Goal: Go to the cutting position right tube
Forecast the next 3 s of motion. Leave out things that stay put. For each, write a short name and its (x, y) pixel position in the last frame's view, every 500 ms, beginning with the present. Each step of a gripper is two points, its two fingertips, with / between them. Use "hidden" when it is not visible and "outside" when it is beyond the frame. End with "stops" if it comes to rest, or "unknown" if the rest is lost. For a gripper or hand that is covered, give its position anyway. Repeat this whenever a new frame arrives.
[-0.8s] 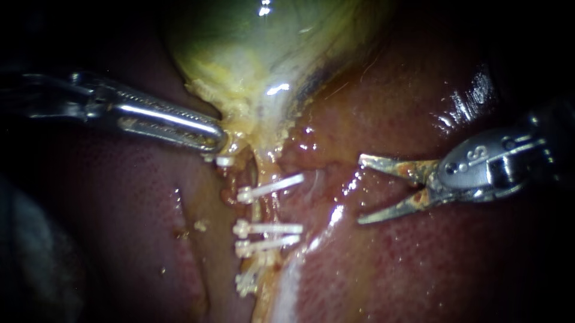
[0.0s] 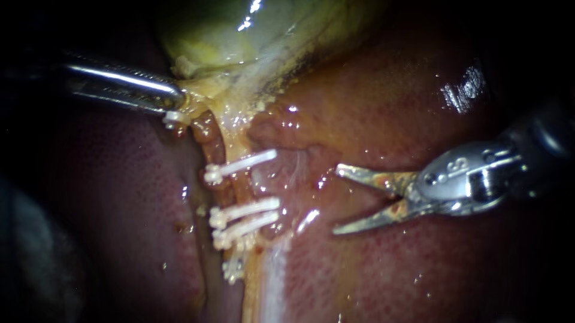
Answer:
tube with three white clips: (243, 196) (243, 196) (243, 196) (242, 196) (236, 198) (231, 203) (229, 206)
right gripper: (337, 170)/(333, 231) (297, 168)/(291, 223) (265, 171)/(250, 217) (226, 177)/(210, 219) (179, 178)/(178, 222) (163, 183)/(166, 231) (156, 188)/(161, 240)

